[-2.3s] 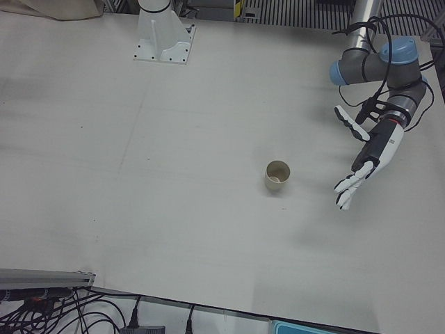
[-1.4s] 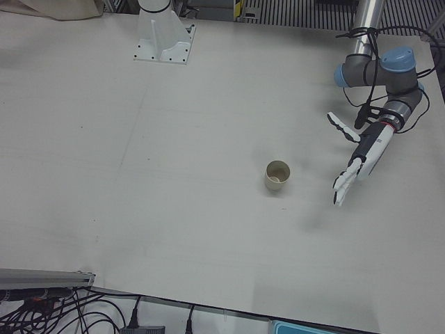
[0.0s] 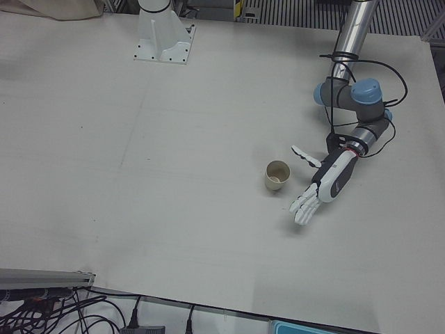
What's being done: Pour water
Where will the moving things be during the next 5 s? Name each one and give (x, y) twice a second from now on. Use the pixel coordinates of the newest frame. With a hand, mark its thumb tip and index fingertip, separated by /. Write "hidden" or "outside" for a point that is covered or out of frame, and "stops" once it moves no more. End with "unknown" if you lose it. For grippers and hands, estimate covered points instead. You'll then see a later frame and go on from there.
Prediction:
right robot hand: (293, 147)/(290, 210) (284, 148)/(276, 209) (279, 147)/(270, 206) (275, 145)/(264, 203) (274, 145)/(263, 196) (273, 145)/(264, 185) (272, 147)/(264, 179) (268, 152)/(262, 178) (264, 157)/(261, 178) (263, 160)/(262, 179) (266, 162)/(265, 181)

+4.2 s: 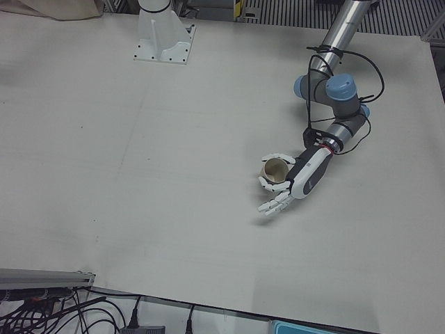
beige cup: (275, 173) (277, 174) (279, 176) (281, 177) (278, 176) (268, 171) (254, 167) (214, 158) (175, 149) (148, 138) (141, 132)
right robot hand: (262, 159)/(260, 178) (264, 161)/(263, 180) (266, 163)/(266, 182) (268, 164)/(268, 184) (264, 163)/(264, 183) (254, 159)/(253, 179) (240, 153)/(238, 174) (203, 144)/(198, 164) (165, 135)/(157, 154) (141, 123)/(131, 144) (135, 117)/(124, 139)

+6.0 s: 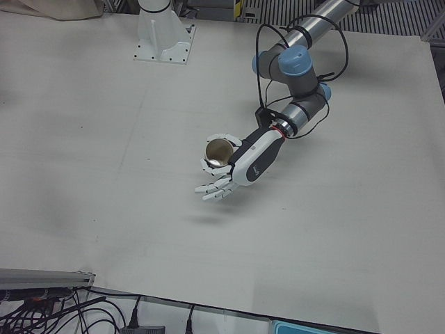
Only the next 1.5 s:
beige cup: (219, 154) (249, 152) (253, 150) (257, 153)
right robot hand: (207, 140)/(202, 160) (235, 139)/(232, 158) (240, 137)/(236, 155) (243, 140)/(240, 157)

